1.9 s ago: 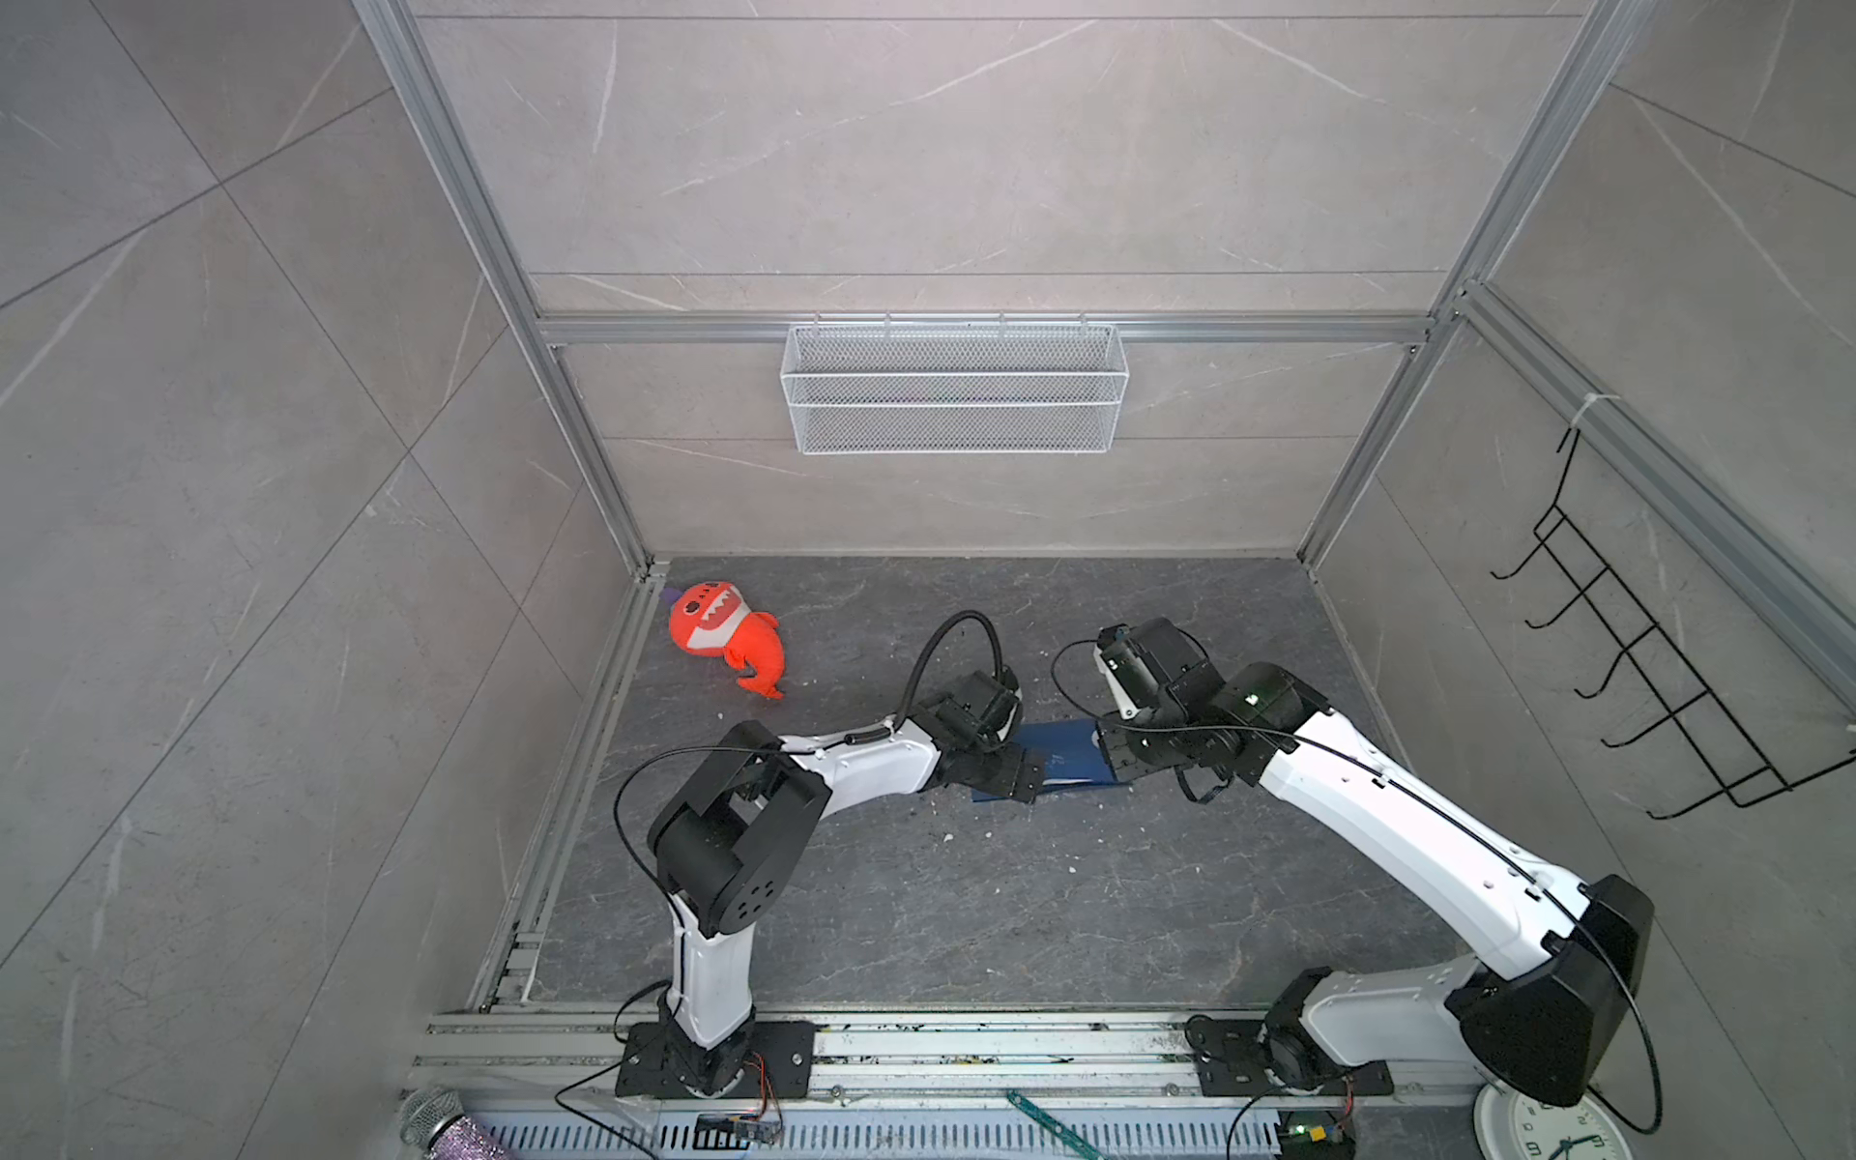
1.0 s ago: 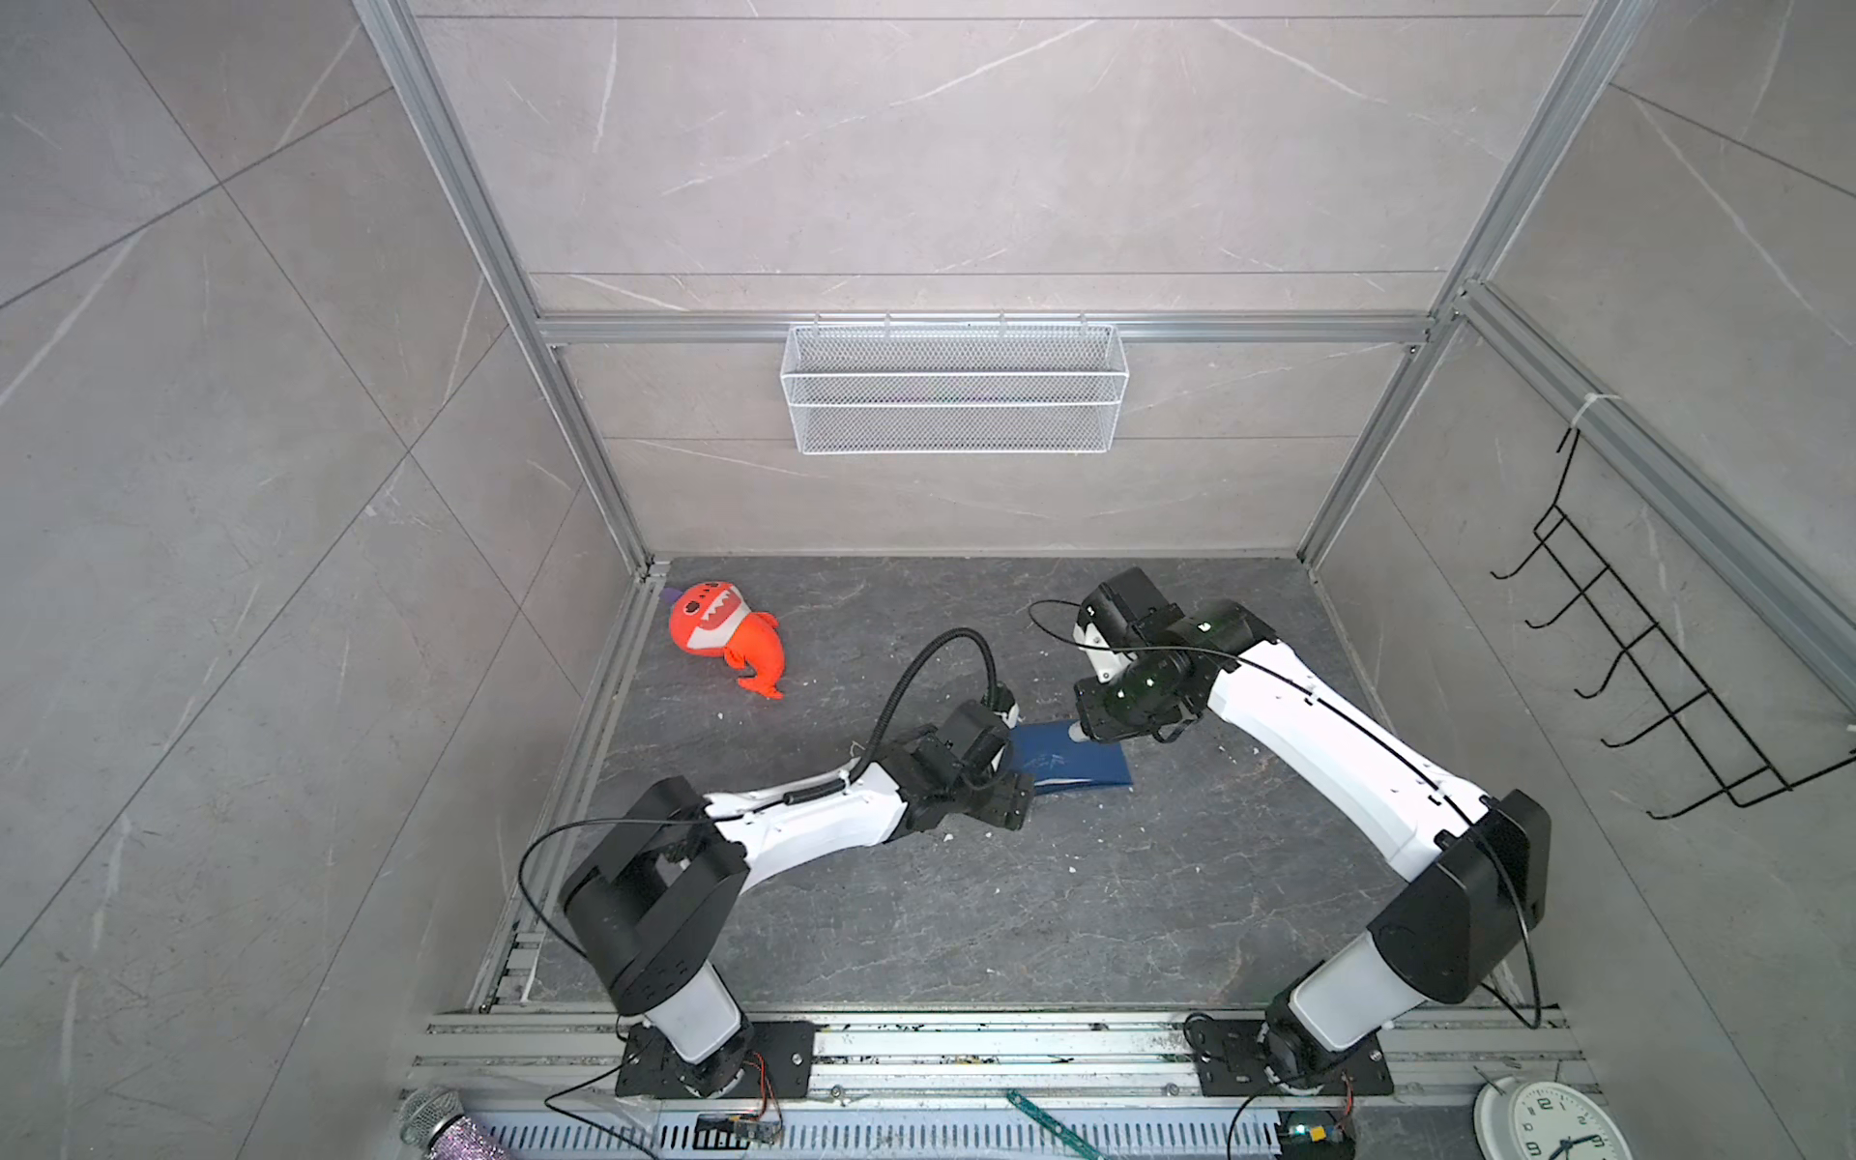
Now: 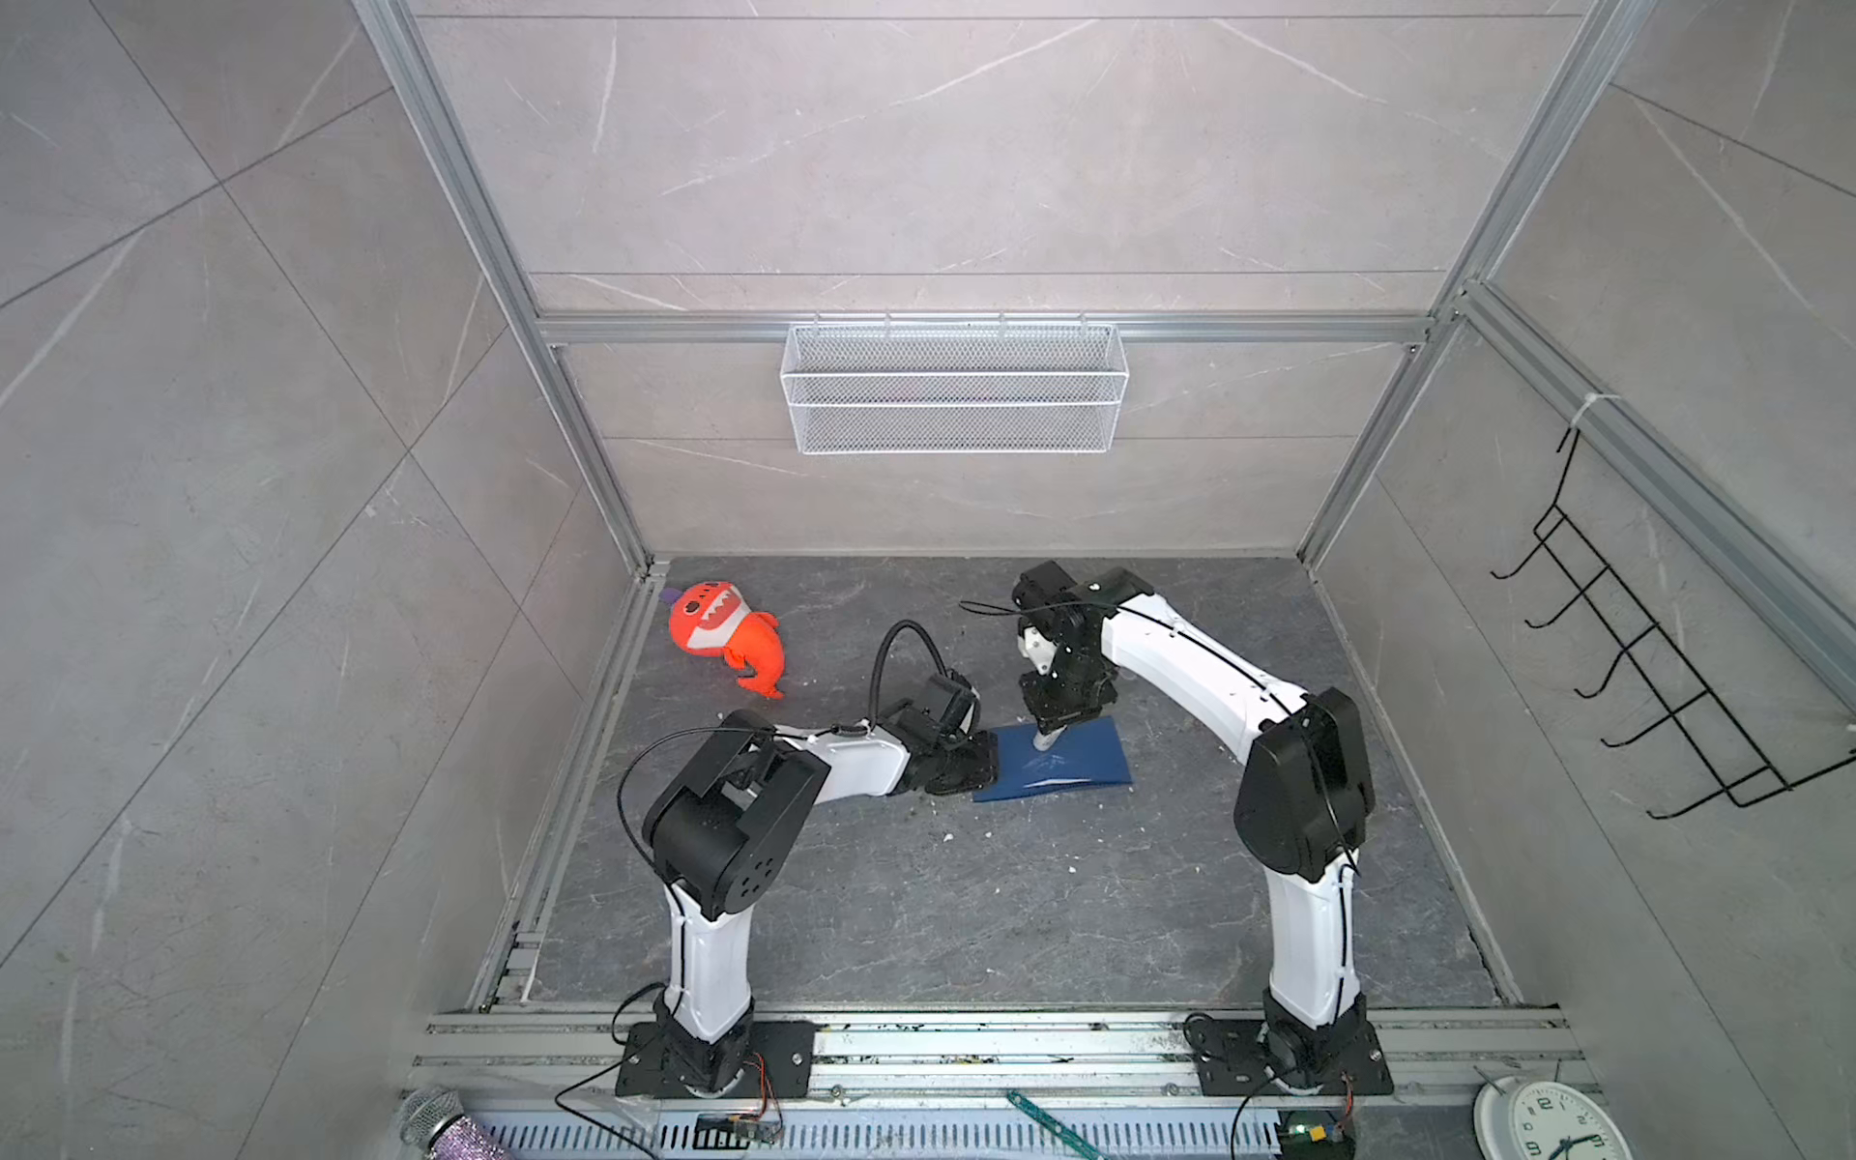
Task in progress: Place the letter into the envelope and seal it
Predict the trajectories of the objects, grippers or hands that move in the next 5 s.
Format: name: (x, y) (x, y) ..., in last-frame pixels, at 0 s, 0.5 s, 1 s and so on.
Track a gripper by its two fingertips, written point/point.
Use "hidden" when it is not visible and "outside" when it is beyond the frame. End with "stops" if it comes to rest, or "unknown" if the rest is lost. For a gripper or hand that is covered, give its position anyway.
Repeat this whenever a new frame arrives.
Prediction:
robot's right gripper: (1046, 729)/(1062, 724) (1032, 729)/(1047, 723) (1026, 741)/(1041, 734) (1028, 742)/(1042, 735) (1030, 741)/(1044, 734) (1038, 739)/(1052, 733) (1057, 737)/(1072, 730) (1086, 733)/(1101, 727) (1065, 690)/(1081, 685) (1036, 731)/(1051, 724) (1031, 740)/(1046, 733)

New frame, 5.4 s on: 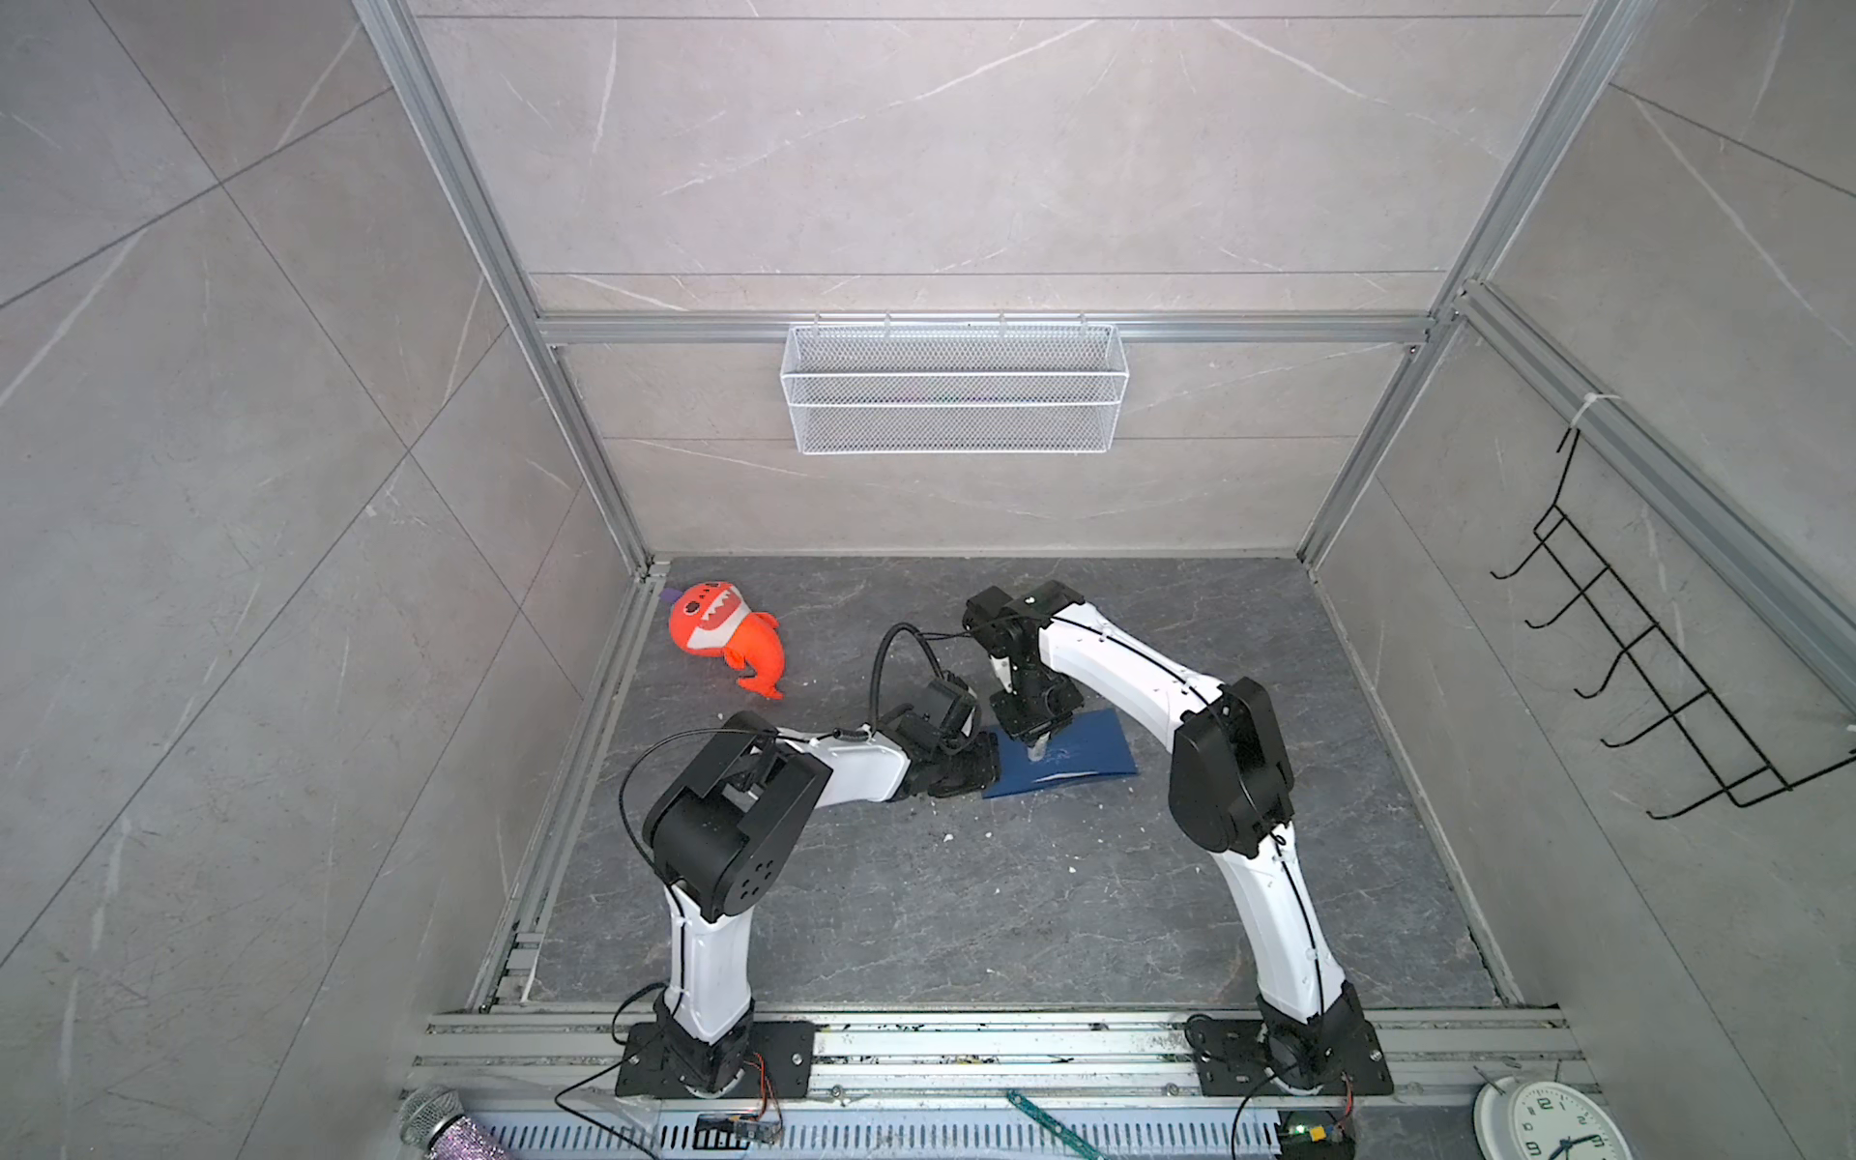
white glue stick: (1041, 734) (1058, 728) (1086, 724) (1107, 690) (1118, 644) (1117, 639) (1076, 626) (1054, 639) (1036, 648) (1026, 652) (1020, 655)
robot's left gripper: (1000, 764)/(1000, 764) (1000, 764)/(1000, 764) (1000, 764)/(1000, 764) (999, 765)/(999, 765) (986, 764)/(989, 763) (952, 646)/(994, 631) (1006, 673)/(1033, 633) (1004, 669)/(1028, 629) (1004, 667)/(1027, 629) (1006, 658)/(1023, 632) (1006, 648)/(1017, 630)
robot's right gripper: (1035, 742)/(1049, 735) (1052, 739)/(1067, 732) (1091, 733)/(1105, 727) (1096, 706)/(1111, 702) (1112, 657)/(1129, 655) (1124, 655)/(1137, 651) (1079, 635)/(1090, 630) (1046, 653)/(1057, 646) (1039, 659)/(1051, 652) (1030, 659)/(1043, 652) (1021, 664)/(1034, 657)

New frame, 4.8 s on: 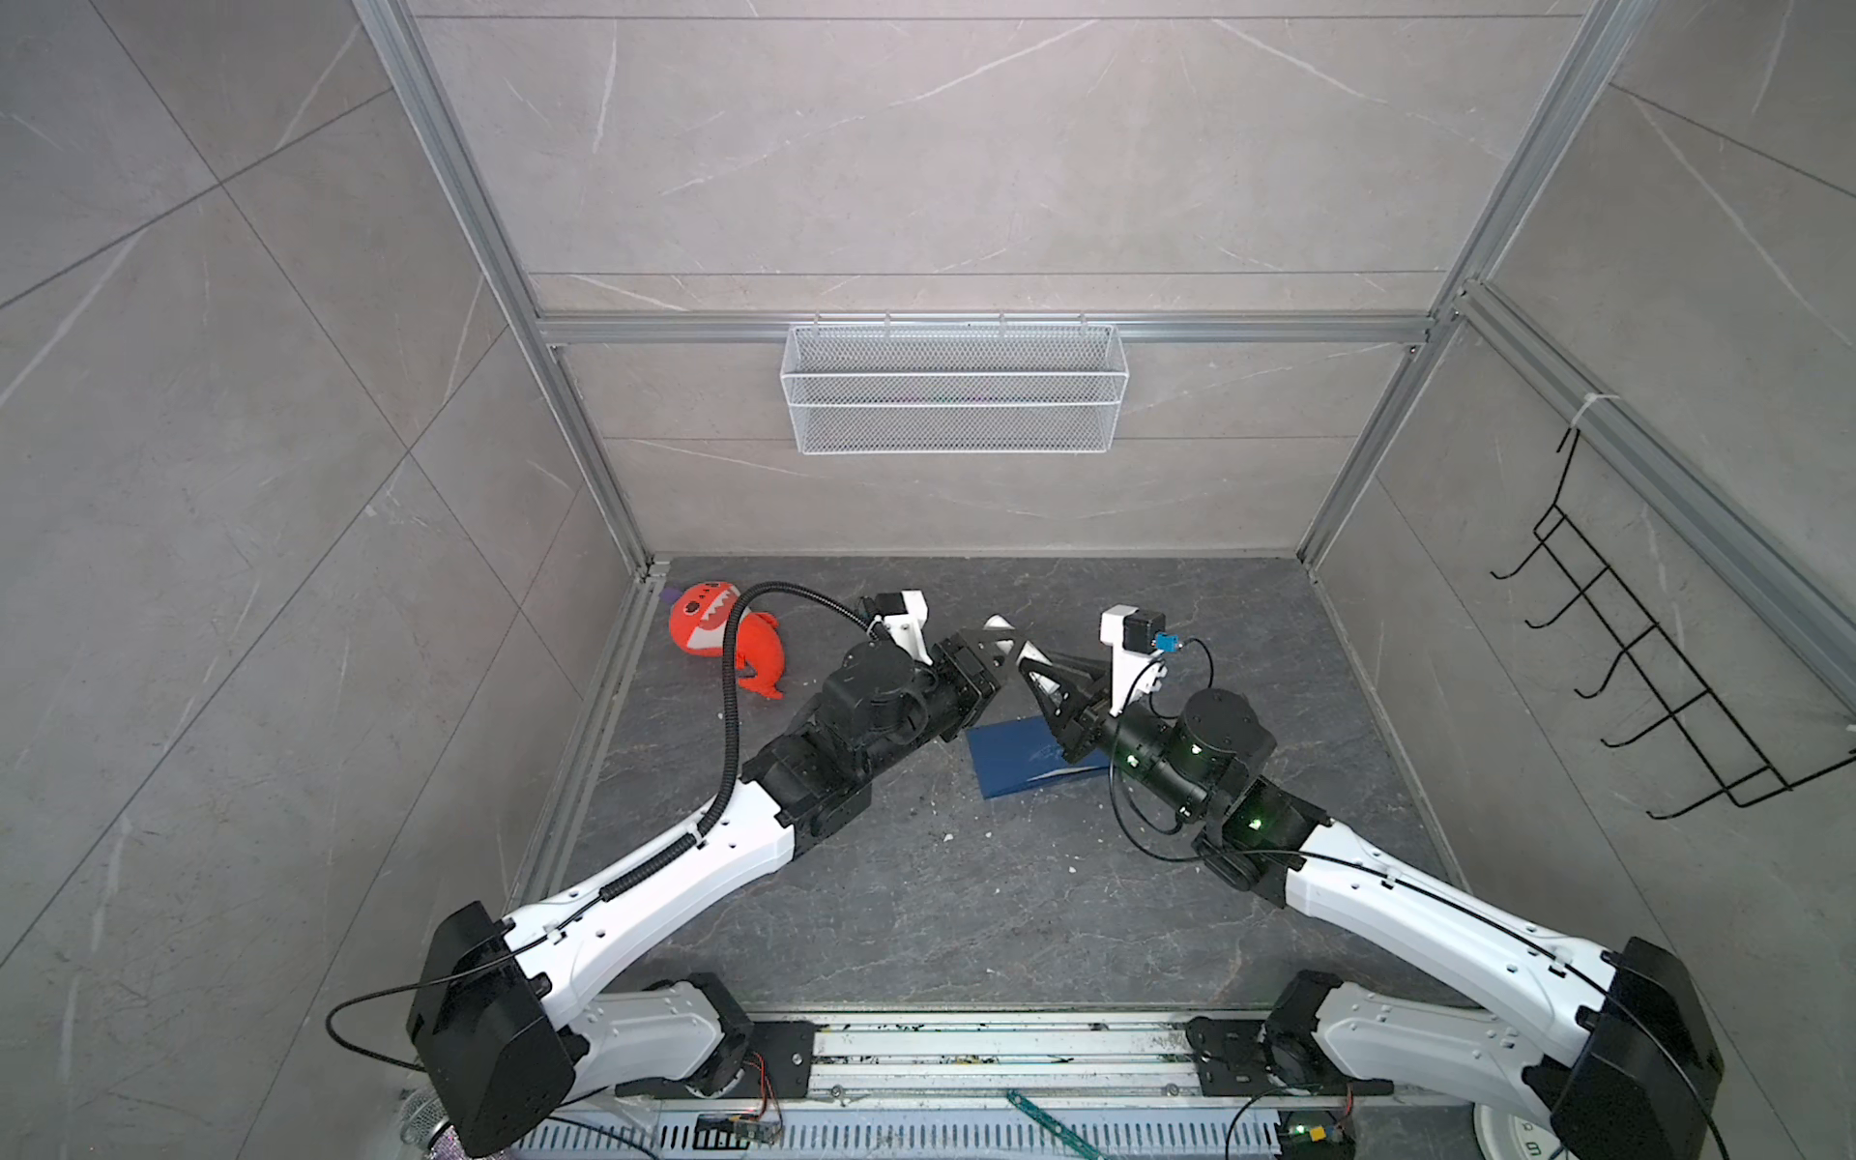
blue envelope: (1050, 748) (1050, 748) (1050, 748) (1050, 748) (1050, 748) (1050, 748) (1050, 748) (1050, 748) (1042, 751) (1018, 766) (1001, 796)
white glue stick: (1021, 655) (1018, 655) (1014, 657) (1008, 659) (998, 661) (949, 727) (933, 764) (927, 793) stops
robot's left gripper: (1004, 653)/(1018, 631) (1009, 646)/(1016, 633) (1013, 640)/(1018, 630) (1016, 639)/(1022, 628) (999, 642)/(1009, 635) (947, 711)/(962, 723) (936, 747)/(949, 763) (929, 787)/(940, 806) (927, 796)/(938, 815) (923, 793)/(934, 812) (924, 785)/(937, 800)
robot's right gripper: (1024, 663)/(1036, 656) (1020, 665)/(1033, 658) (1021, 662)/(1034, 655) (1012, 666)/(1025, 659) (1014, 677)/(1068, 653) (1079, 712)/(1144, 709) (1061, 750)/(1131, 769) (1062, 758)/(1110, 791) (1065, 772)/(1087, 792) (1062, 782)/(1063, 783) (1046, 774)/(1047, 774)

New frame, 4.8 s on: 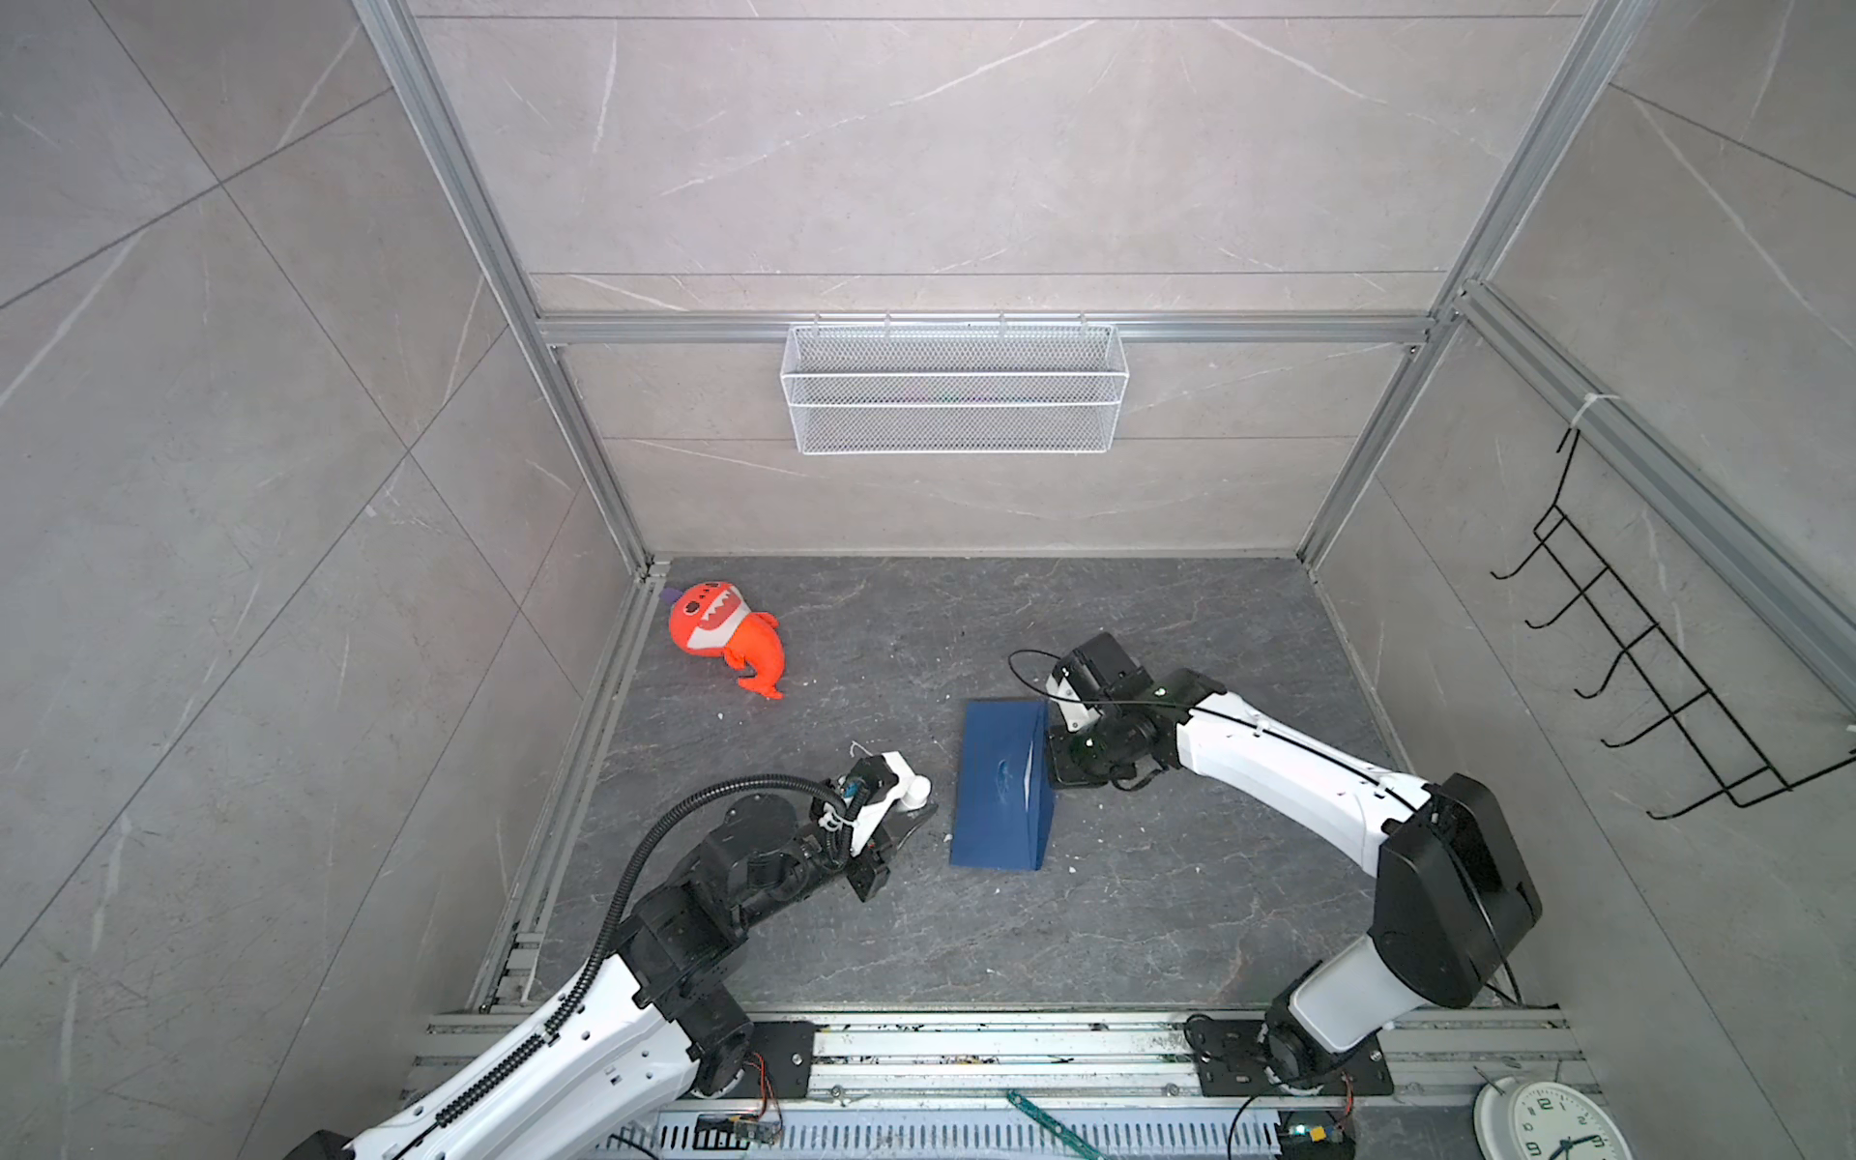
blue envelope: (1001, 783) (1003, 814) stops
white glue stick: (914, 806) (928, 797) (940, 794) (950, 792) stops
robot's left gripper: (919, 786)/(932, 803) (934, 779)/(947, 791) (949, 767)/(963, 776) (961, 777)/(974, 784) (961, 781)/(975, 786) (961, 781)/(974, 785) (961, 779)/(974, 782) stops
robot's right gripper: (1052, 775)/(1053, 775) (1032, 785)/(1050, 778) (1083, 751)/(1092, 751) (1069, 784)/(1070, 784) (1051, 786)/(1051, 787) (1031, 797)/(1032, 797) (1001, 814)/(1002, 814) (992, 810)/(993, 810) (992, 809)/(993, 809) (994, 806)/(995, 806) (997, 783)/(998, 784)

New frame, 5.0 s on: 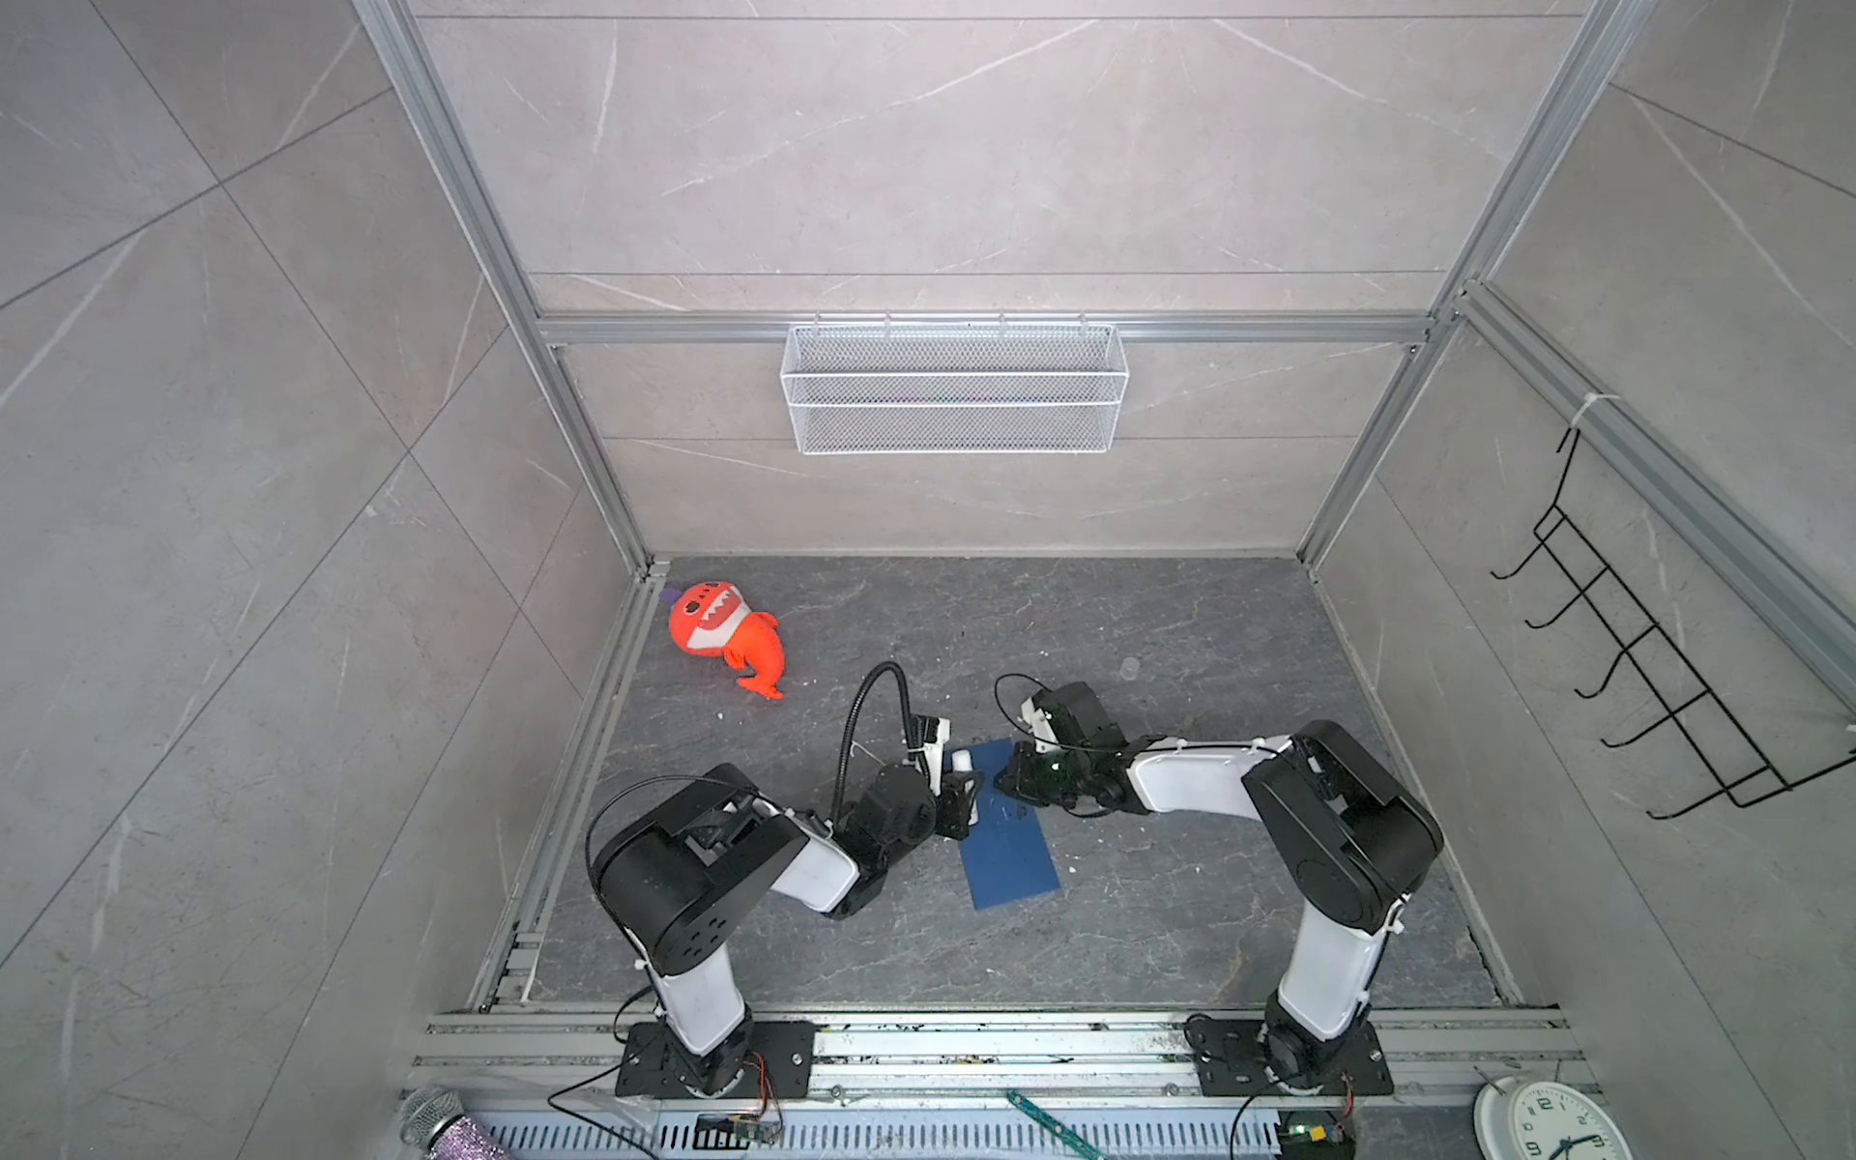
white glue stick: (963, 786) (963, 786) (963, 785) (963, 784) (963, 783) (961, 781) (960, 780) (960, 779) (954, 769) (927, 753) (911, 774)
robot's left gripper: (967, 766)/(980, 769) (967, 766)/(980, 769) (967, 766)/(981, 768) (968, 766)/(981, 768) (968, 766)/(981, 767) (969, 764)/(982, 766) (969, 764)/(982, 766) (969, 764)/(982, 766) (967, 743)/(981, 746) (924, 745)/(939, 748) (914, 762)/(928, 765)
robot's right gripper: (997, 783)/(998, 784) (995, 784)/(996, 785) (998, 801)/(999, 801) (1001, 817)/(1001, 818) (1016, 842)/(1017, 842) (999, 823)/(1000, 824) (993, 807)/(994, 807) (990, 780)/(991, 781) (1010, 719)/(1039, 723) (1007, 732)/(1060, 730) (1004, 755)/(1056, 753)

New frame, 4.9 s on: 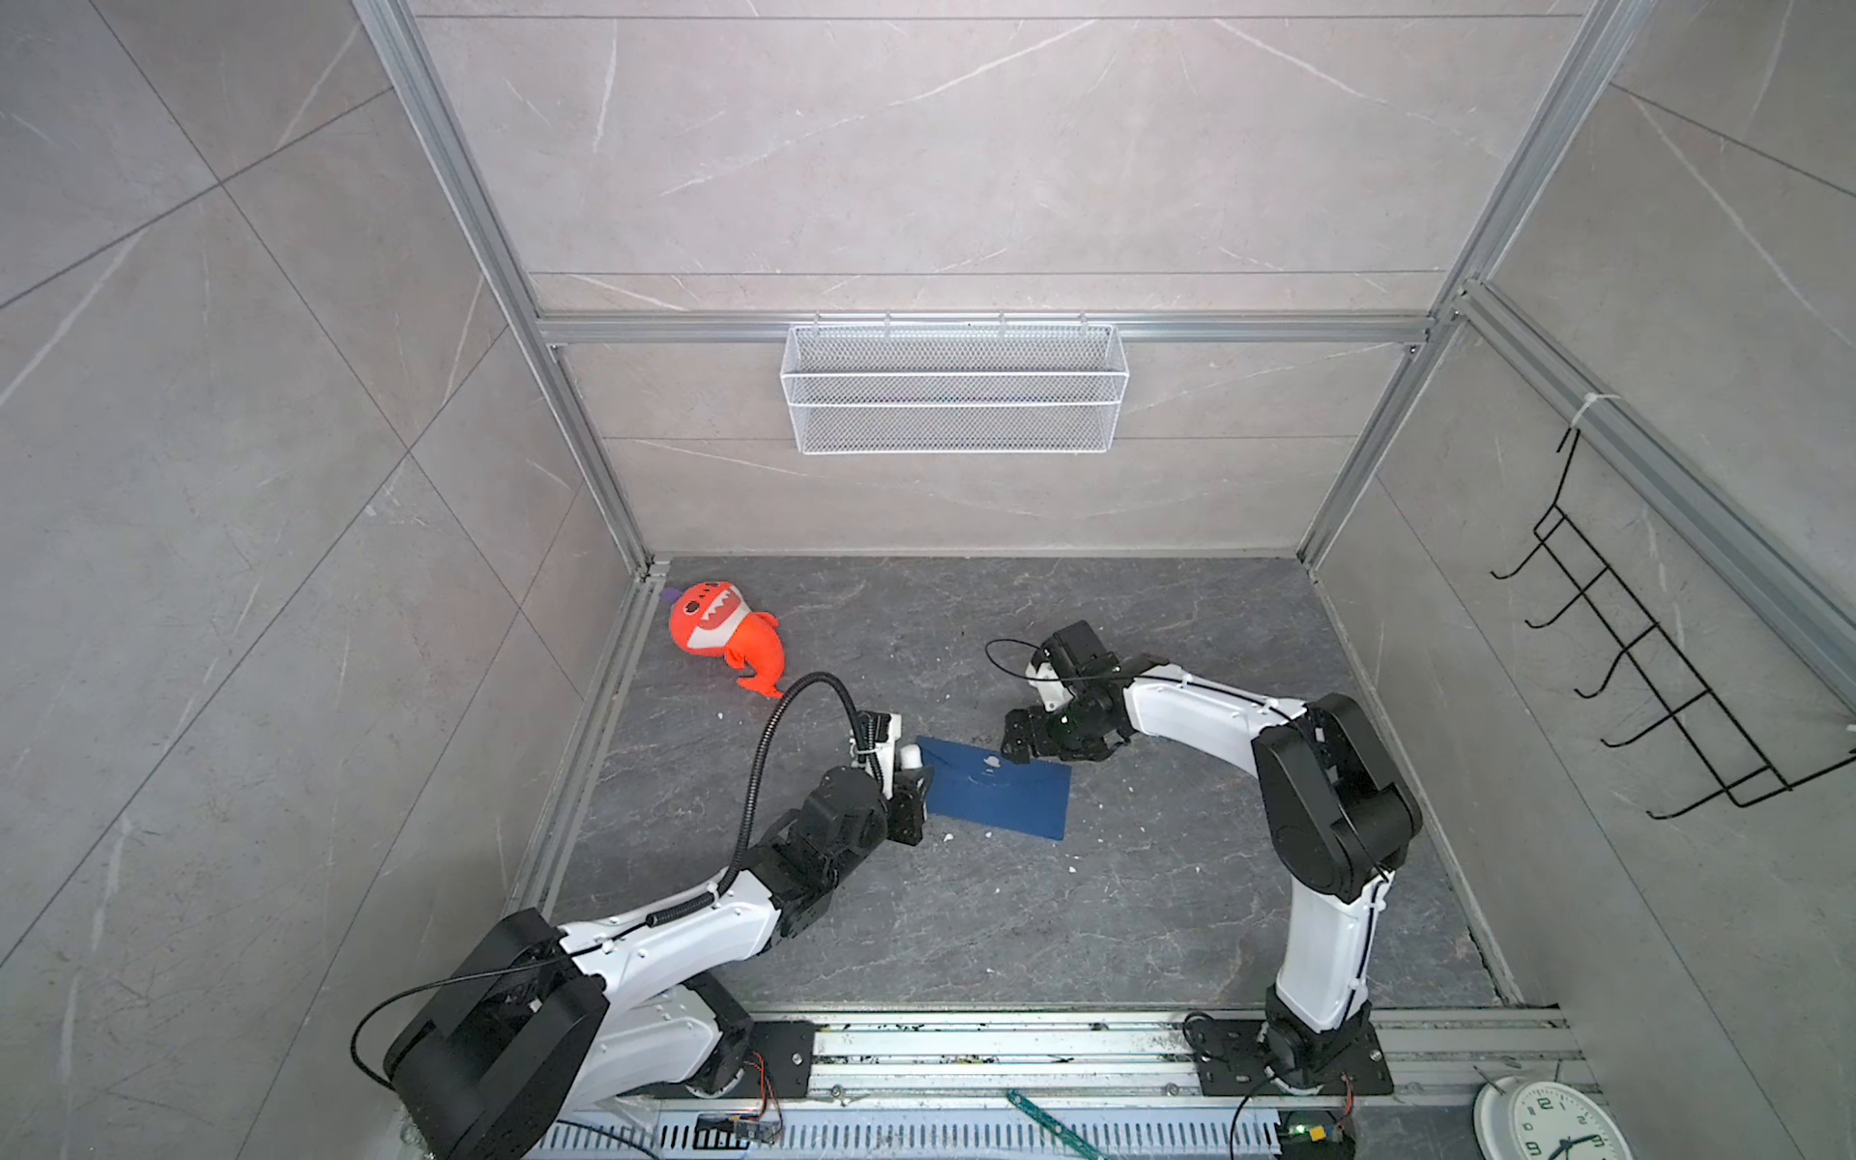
white glue stick: (911, 774) (911, 774) (911, 774) (914, 777) (944, 751) (955, 726) (964, 712) stops
robot's left gripper: (914, 762)/(928, 765) (914, 762)/(929, 765) (914, 763)/(929, 766) (917, 764)/(932, 766) (949, 727)/(962, 731) (963, 702)/(974, 707) (967, 689)/(977, 693) stops
robot's right gripper: (1004, 754)/(1057, 751) (1005, 772)/(1055, 770) (989, 827)/(1031, 830) (962, 845)/(1006, 846) (983, 777)/(1027, 766) (993, 768)/(1030, 750) (979, 766)/(998, 750) (975, 759)/(984, 749) stops

